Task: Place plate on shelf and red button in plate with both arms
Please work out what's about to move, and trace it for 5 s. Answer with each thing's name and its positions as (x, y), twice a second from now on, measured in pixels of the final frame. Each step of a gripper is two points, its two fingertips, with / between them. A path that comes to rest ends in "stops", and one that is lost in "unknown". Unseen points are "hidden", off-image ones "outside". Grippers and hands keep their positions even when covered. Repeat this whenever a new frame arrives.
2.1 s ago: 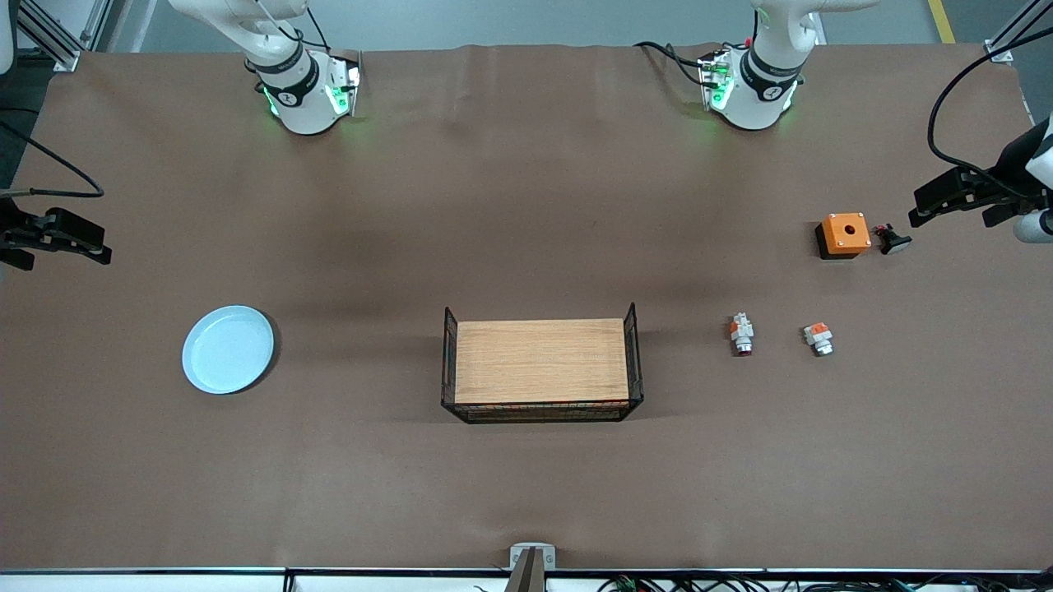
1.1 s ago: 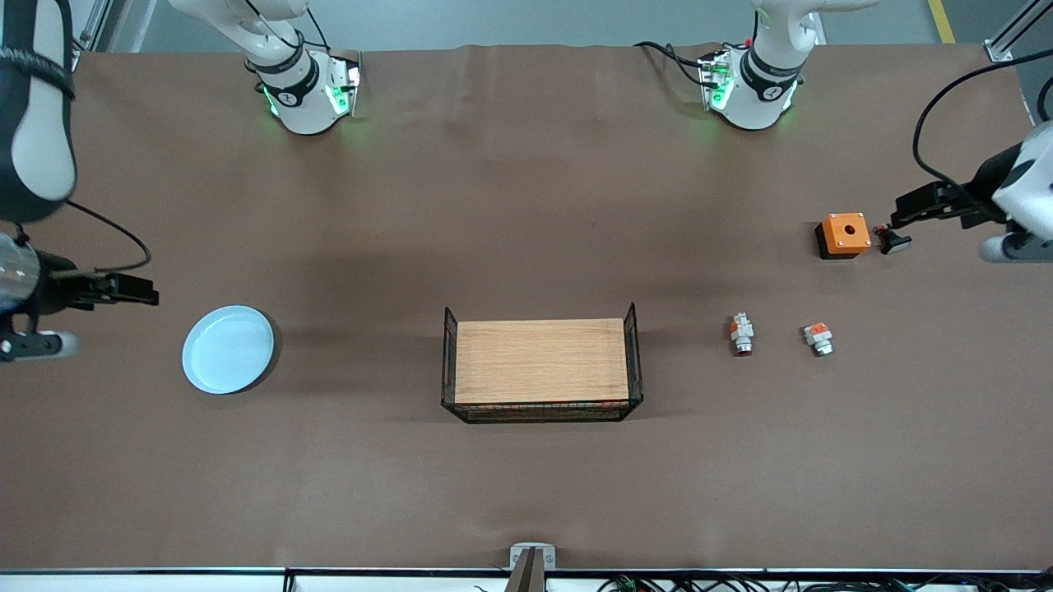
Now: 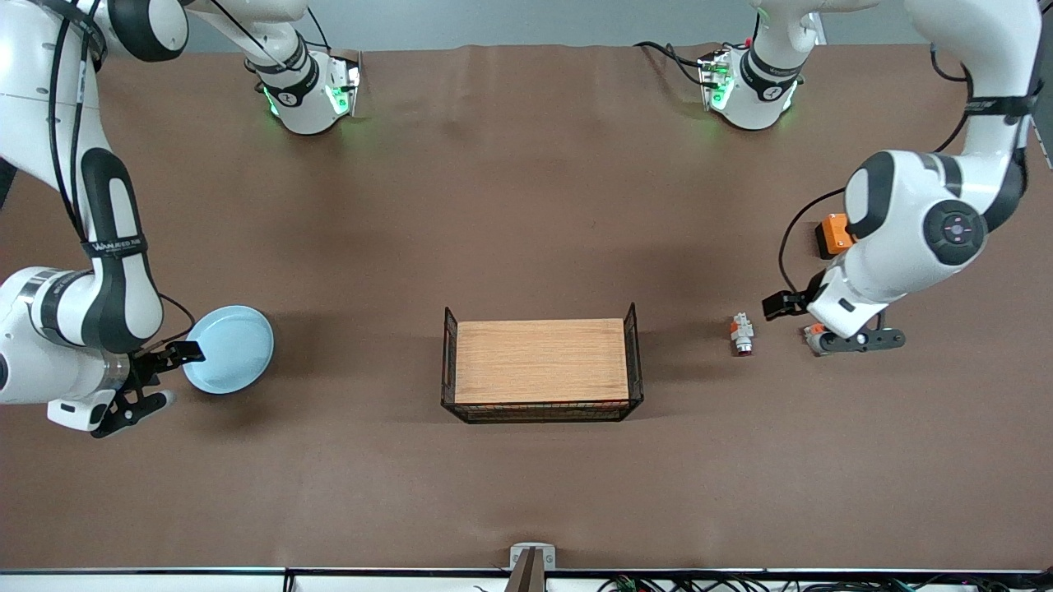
light blue plate: (229, 349) (229, 349) (229, 349) (227, 351) (226, 355) (233, 334) (236, 299) (271, 269) (356, 260) (464, 267) (494, 282)
red button with grey body: (742, 334) (742, 334) (742, 334) (742, 334) (742, 334) (748, 341) (776, 331) (798, 311) (778, 298) (752, 271) (731, 264)
robot's left gripper: (768, 317)/(815, 315) (741, 327)/(784, 326) (729, 334)/(770, 333) (726, 334)/(754, 333) (731, 334)/(746, 334) (738, 342)/(753, 341) (768, 326)/(785, 326) (789, 306)/(808, 304) (766, 300)/(784, 294) (736, 273)/(753, 264) (716, 267)/(732, 256)
robot's right gripper: (157, 380)/(199, 358) (170, 396)/(209, 372) (174, 396)/(207, 374) (180, 390)/(199, 378) (187, 382)/(188, 381) (193, 358)/(194, 357) (191, 318)/(192, 318) (225, 271)/(226, 270) (307, 257)/(308, 257) (414, 246)/(415, 247) (452, 248)/(453, 249)

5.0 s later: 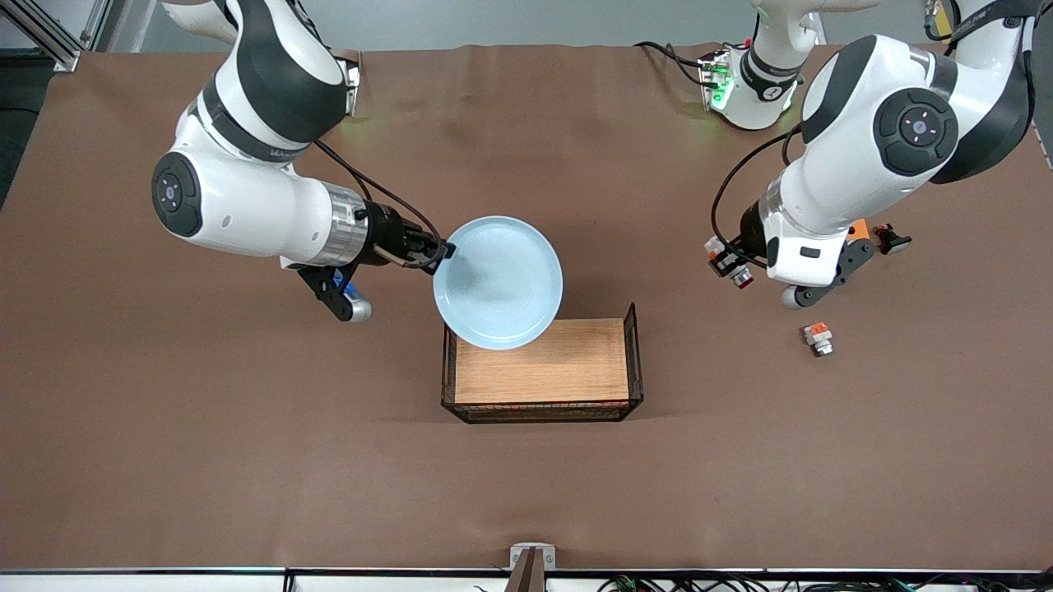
light blue plate: (497, 283) (513, 312) (532, 311) (536, 314) (548, 316) (555, 323) stops
red button with grey body: (729, 263) (729, 265) (729, 265) (729, 265) (729, 265) (729, 265) (729, 265) (729, 265) (729, 265) (727, 265) (691, 255)
robot's left gripper: (715, 268)/(731, 256) (717, 270)/(730, 256) (717, 270)/(730, 256) (717, 270)/(730, 256) (716, 270)/(730, 257) (716, 271)/(730, 257) (716, 271)/(730, 257) (716, 272)/(729, 258) (716, 273)/(729, 259) (716, 273)/(729, 259) (689, 262)/(700, 246)
robot's right gripper: (452, 250)/(453, 250) (479, 272)/(480, 273) (496, 272)/(497, 273) (504, 276)/(504, 277) (517, 278)/(517, 279) (523, 288)/(524, 289) (525, 297)/(526, 298) (521, 296)/(523, 299) (513, 291)/(525, 307) (507, 282)/(527, 316) (483, 261)/(506, 303)

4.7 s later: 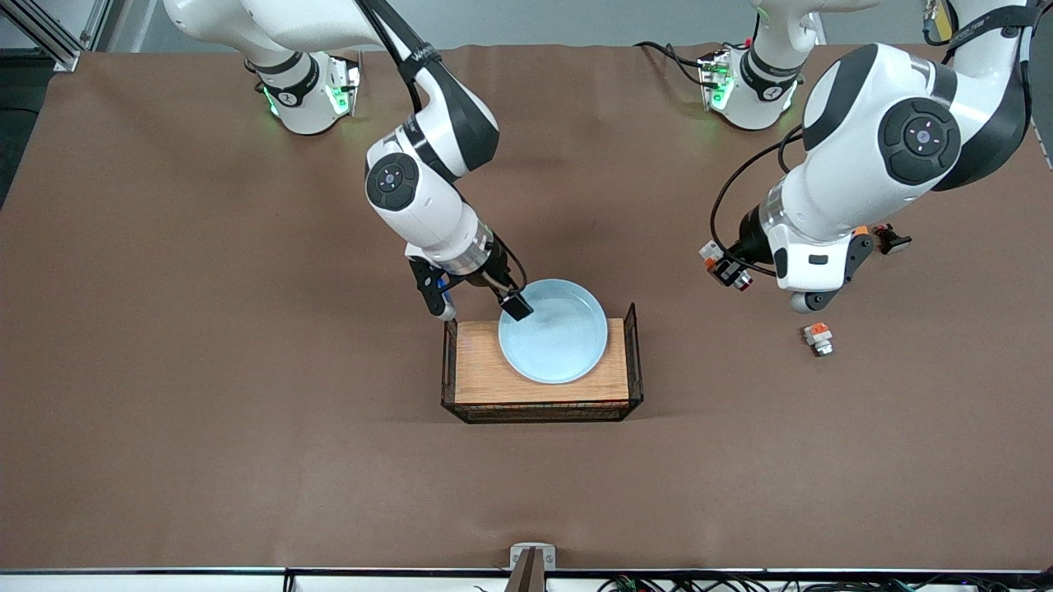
red button with grey body: (726, 265) (668, 249) (603, 277) (573, 320) (559, 337) stops
robot's left gripper: (713, 272)/(726, 258) (663, 254)/(673, 237) (594, 284)/(599, 265) (565, 333)/(566, 315) (550, 347)/(552, 329) (548, 347)/(550, 329) (548, 364)/(551, 317) (618, 366)/(617, 313) (704, 342)/(722, 291) (775, 295)/(815, 260) (848, 255)/(904, 238)
robot's right gripper: (507, 274)/(528, 312) (438, 243)/(470, 283) (265, 238)/(317, 256) (155, 247)/(215, 245) (74, 226)/(143, 227) (36, 229)/(104, 230) (40, 235)/(107, 235) (21, 235)/(92, 235) (35, 238)/(105, 235) stops

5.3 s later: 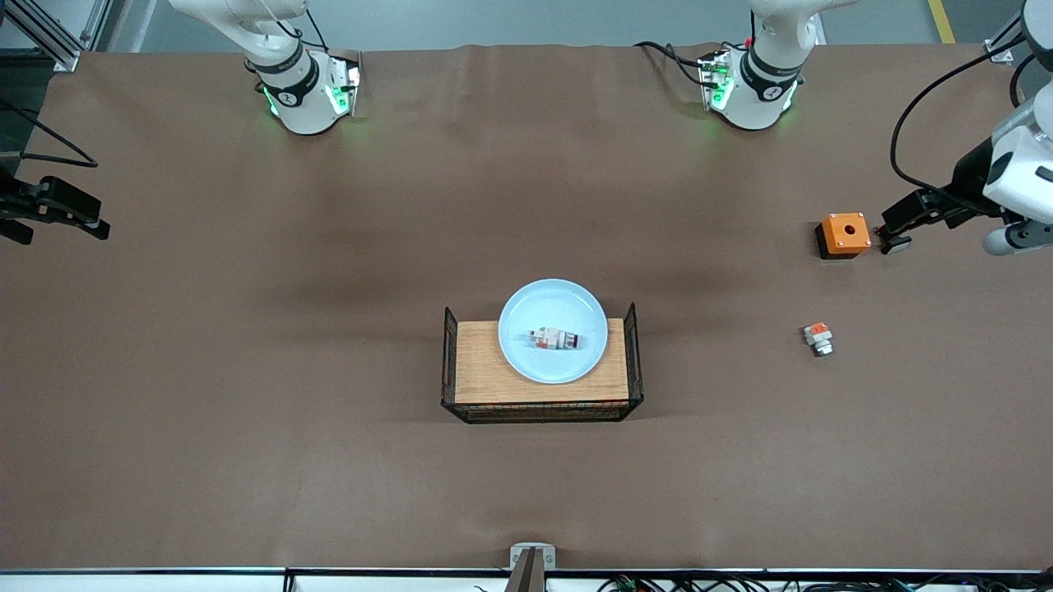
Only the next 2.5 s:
robot's left gripper: (885, 237)/(944, 224) (918, 254)/(980, 243) (918, 268)/(980, 257) (931, 258)/(992, 246) (936, 253)/(997, 241) (936, 248)/(998, 237)

